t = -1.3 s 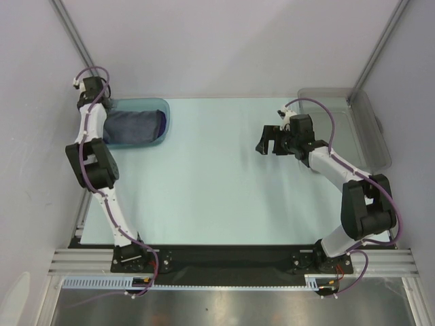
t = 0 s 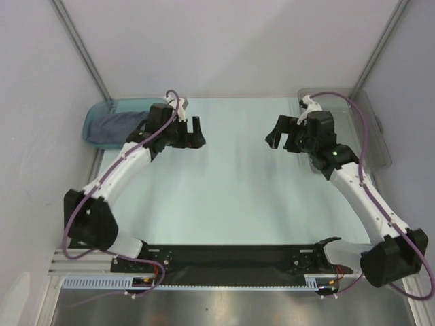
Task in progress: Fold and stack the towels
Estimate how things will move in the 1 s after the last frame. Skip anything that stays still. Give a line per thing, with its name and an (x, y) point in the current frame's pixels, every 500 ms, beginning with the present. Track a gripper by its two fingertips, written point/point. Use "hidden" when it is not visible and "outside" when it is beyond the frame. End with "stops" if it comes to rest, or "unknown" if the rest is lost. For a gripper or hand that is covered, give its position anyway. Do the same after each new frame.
robot's left gripper: (183, 140)/(203, 141) (175, 150)/(194, 159) (176, 152)/(195, 161)
robot's right gripper: (267, 138)/(288, 141) (281, 150)/(303, 152) (287, 151)/(310, 153)

